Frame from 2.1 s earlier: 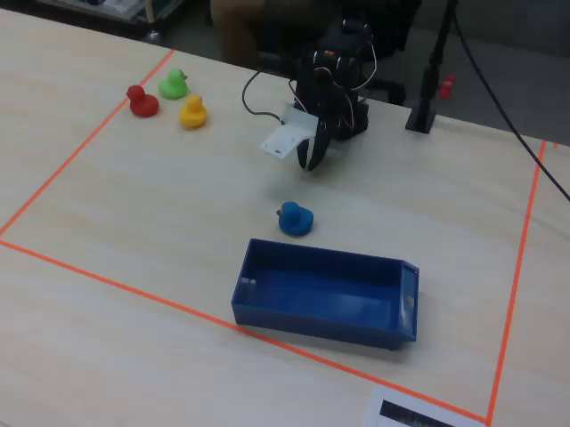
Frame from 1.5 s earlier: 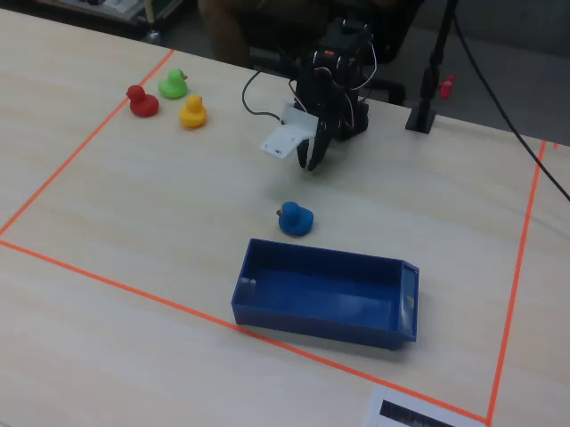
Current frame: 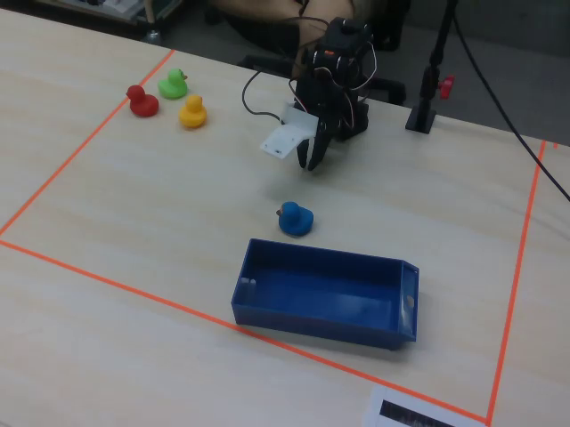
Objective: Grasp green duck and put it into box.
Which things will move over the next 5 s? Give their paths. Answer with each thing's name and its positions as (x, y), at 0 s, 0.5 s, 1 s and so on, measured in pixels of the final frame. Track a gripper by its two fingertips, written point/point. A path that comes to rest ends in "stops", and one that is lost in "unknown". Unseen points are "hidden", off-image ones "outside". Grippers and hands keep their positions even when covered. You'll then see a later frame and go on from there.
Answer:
gripper: (306, 170)/(307, 170) (306, 170)/(307, 170) (306, 170)/(307, 171) (289, 166)/(299, 174) (201, 87)/(204, 103) (135, 13)/(120, 28) (127, 17)/(104, 34) (146, 8)/(120, 24) (164, 29)/(140, 47) (173, 46)/(151, 65) (173, 54)/(152, 74)

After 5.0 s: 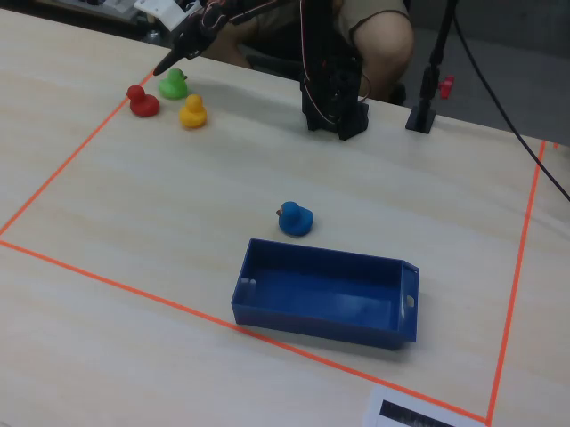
green rubber duck: (174, 85) (174, 85) (174, 85) (174, 85) (175, 75) (177, 64) (210, 43) (290, 109) (330, 173) (337, 230) (343, 276)
gripper: (173, 54)/(152, 74) (176, 73)/(158, 95) (178, 76)/(161, 99) (183, 76)/(167, 100) (182, 78)/(179, 83) (184, 77)/(181, 80) (202, 53)/(202, 54) (290, 120)/(293, 120) (334, 186)/(340, 184) (322, 257)/(330, 258) (313, 243)/(338, 248)

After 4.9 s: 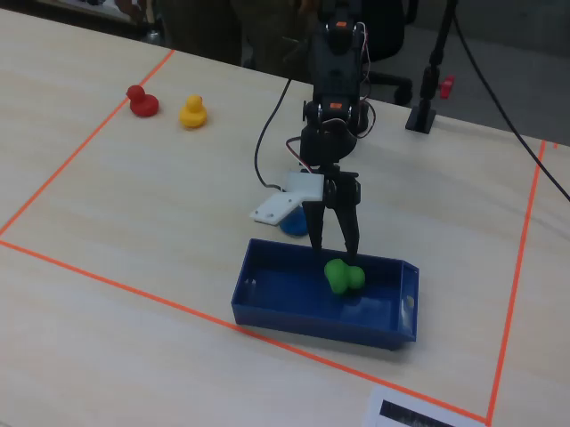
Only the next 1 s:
gripper: (320, 259)/(347, 266) (308, 167)/(308, 167) (307, 180)/(307, 180)

